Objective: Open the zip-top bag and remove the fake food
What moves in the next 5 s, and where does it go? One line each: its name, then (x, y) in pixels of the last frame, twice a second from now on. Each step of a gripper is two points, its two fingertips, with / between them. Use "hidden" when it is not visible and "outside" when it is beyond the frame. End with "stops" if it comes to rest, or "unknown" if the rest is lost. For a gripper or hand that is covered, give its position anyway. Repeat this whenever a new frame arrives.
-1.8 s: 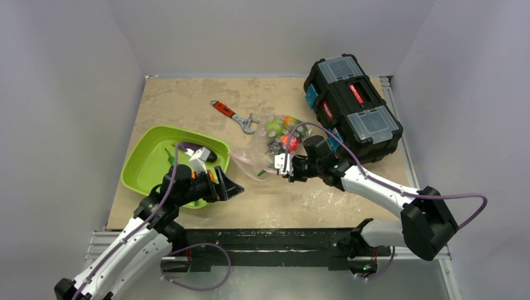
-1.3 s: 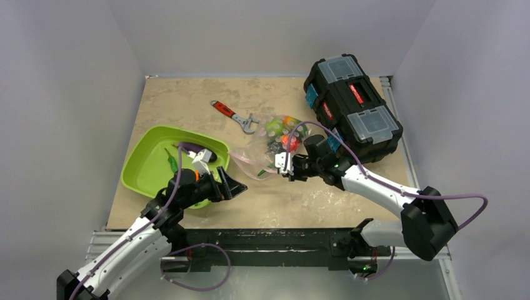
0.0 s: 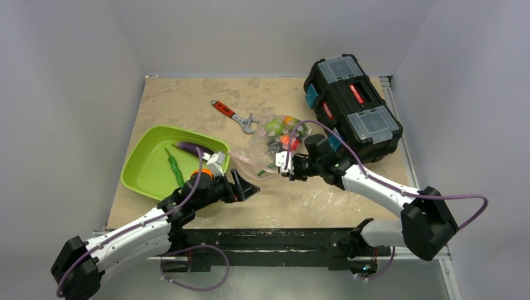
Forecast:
robot's left gripper: (246, 189)/(259, 188) (246, 190)/(258, 188) (248, 190)/(260, 188) (251, 190)/(263, 187) (251, 187)/(260, 184) (249, 170)/(252, 170) (254, 167)/(259, 169) (256, 168)/(266, 172) (261, 167)/(267, 170) (264, 171)/(264, 171) (255, 170)/(255, 170)

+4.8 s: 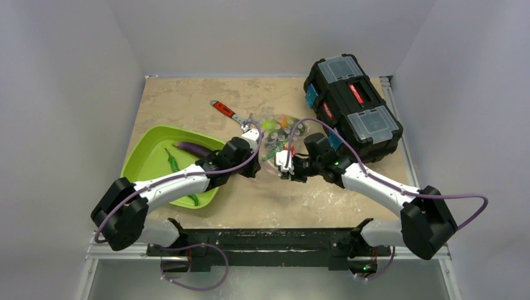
smooth green chili pepper: (272, 154) (262, 160) (251, 165) (239, 173) (229, 182) (211, 182) (195, 173) (189, 160) (184, 149) (182, 162) (183, 168)
robot's left gripper: (259, 167)/(259, 167) (247, 177)/(247, 177) (236, 184)/(236, 184) (227, 190)/(227, 190) (215, 198)/(216, 198) (195, 211)/(196, 211) (181, 200)/(181, 200) (180, 188)/(181, 188) (185, 179)/(186, 179) (186, 180)/(187, 179) (182, 184)/(193, 172)

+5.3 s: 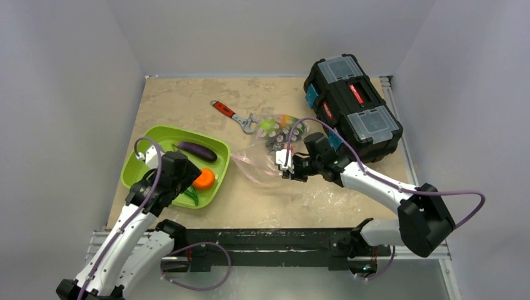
clear zip-top bag: (269, 148) (269, 148) (269, 148) (271, 148) (273, 149) (275, 151) (276, 152) (276, 154) (276, 156) (274, 159) (272, 160)
dark grape bunch: (277, 143) (277, 143) (277, 143) (277, 145) (277, 148) (277, 152) stops
orange-green fake mango: (292, 124) (292, 124) (292, 124) (292, 125) (291, 128) (291, 131) (291, 133) stops
robot's left gripper: (182, 184)/(196, 170) (199, 180)/(216, 173) (228, 187)/(241, 186) (241, 180)/(251, 179) (250, 173)/(257, 173) (254, 174)/(258, 174) (257, 175)/(262, 176) (256, 176)/(260, 176) (255, 175)/(260, 176) (254, 181)/(258, 182) (252, 184)/(258, 186)
robot's right gripper: (282, 176)/(282, 175) (282, 176)/(282, 175) (282, 175)/(282, 175) (282, 179)/(282, 178) (282, 181)/(282, 180) (283, 182)/(282, 181) (284, 187)/(283, 184) (292, 185)/(288, 167) (294, 165)/(294, 146) (283, 155)/(287, 142) (285, 155)/(288, 148)

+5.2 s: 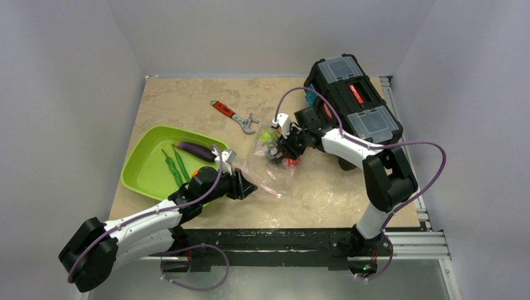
clear zip-top bag: (272, 161) (272, 162) (272, 163) (272, 163) (272, 164) (272, 166) (273, 174) (278, 182) stops
dark grape bunch: (275, 154) (274, 156) (273, 158) (272, 158) (271, 159) (268, 164) (268, 173) (273, 181) (274, 180) stops
red fake fruit: (291, 159) (291, 162) (289, 164) (289, 164) (287, 165) (283, 171) (280, 182) (283, 192) stops
light green fake fruit: (268, 136) (268, 138) (267, 140) (267, 140) (267, 141) (266, 145) (267, 155) (272, 162) stops
orange-green fake mango: (287, 135) (288, 137) (289, 139) (289, 139) (288, 140) (285, 146) (288, 157) (295, 165) (296, 168) stops
robot's left gripper: (251, 184)/(257, 186) (250, 189)/(254, 191) (256, 189)/(260, 191) (256, 186)/(260, 188) (256, 186)/(260, 188) (256, 186)/(263, 189) (262, 187)/(268, 191) (259, 190)/(266, 196) (259, 186)/(267, 191) stops
robot's right gripper: (285, 155)/(289, 149) (284, 155)/(286, 152) (285, 158)/(288, 151) (296, 158)/(294, 146) (299, 165)/(293, 152) (289, 171)/(288, 169) (290, 181)/(290, 181) (296, 190)/(292, 182) (283, 178)/(282, 165) (276, 183)/(275, 168) (267, 191)/(266, 181)

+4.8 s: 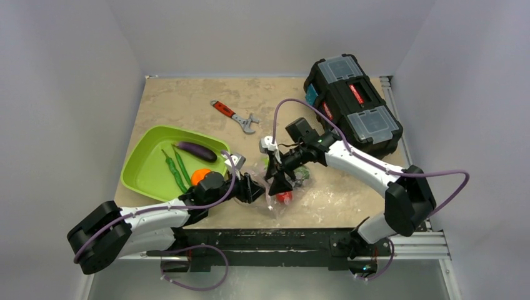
clear zip-top bag: (280, 183) (281, 183) (281, 182) (283, 182) (285, 181) (286, 179) (287, 179) (287, 179) (289, 177) (290, 176) (286, 178)
dark grape bunch: (277, 180) (277, 179) (278, 178) (279, 178) (281, 176) (281, 176) (282, 176) (282, 176) (287, 175) (290, 174) (283, 176)
red fake fruit: (283, 195) (284, 193) (284, 192) (285, 191) (287, 190) (287, 190) (287, 190) (287, 190) (289, 188) (291, 187) (286, 189)
robot's left gripper: (260, 184)/(266, 188) (259, 186)/(266, 190) (257, 184)/(266, 191) (260, 183)/(269, 190) (261, 182)/(270, 189) (261, 179)/(271, 187) (261, 178)/(270, 187) (263, 178)/(272, 186) (269, 177)/(278, 186) (274, 181)/(274, 181) (265, 182)/(265, 182)
robot's right gripper: (269, 193)/(266, 180) (266, 184)/(266, 184) (267, 183)/(267, 183) (268, 185)/(268, 185) (272, 186)/(271, 181) (285, 168)/(285, 157) (286, 157)/(292, 147) (284, 165)/(288, 159) (284, 166)/(287, 161) stops

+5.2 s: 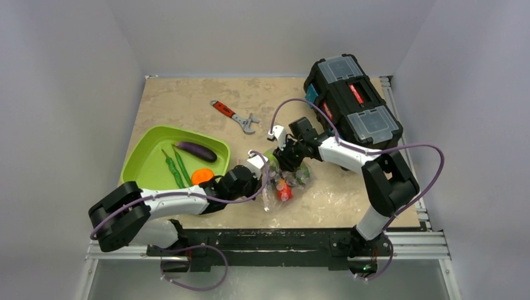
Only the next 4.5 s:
clear zip-top bag: (284, 180) (282, 181) (279, 182) (278, 183) (277, 181) (274, 179) stops
dark grape bunch: (280, 177) (274, 178) (269, 178) (264, 179) (260, 180) (246, 182) (224, 179) (203, 174) (191, 168) (191, 164)
robot's left gripper: (262, 184)/(262, 184) (253, 187)/(253, 187) (254, 186)/(254, 186) (250, 189)/(250, 189) (250, 190)/(250, 190) (241, 190)/(241, 190) (220, 189)/(220, 189) (195, 185)/(195, 185) (186, 179)/(186, 179) (187, 175)/(187, 175)
robot's right gripper: (282, 168)/(285, 163) (282, 169)/(285, 163) (279, 173)/(282, 163) (279, 177)/(280, 162) (276, 176)/(276, 176) (281, 169)/(281, 169) stops

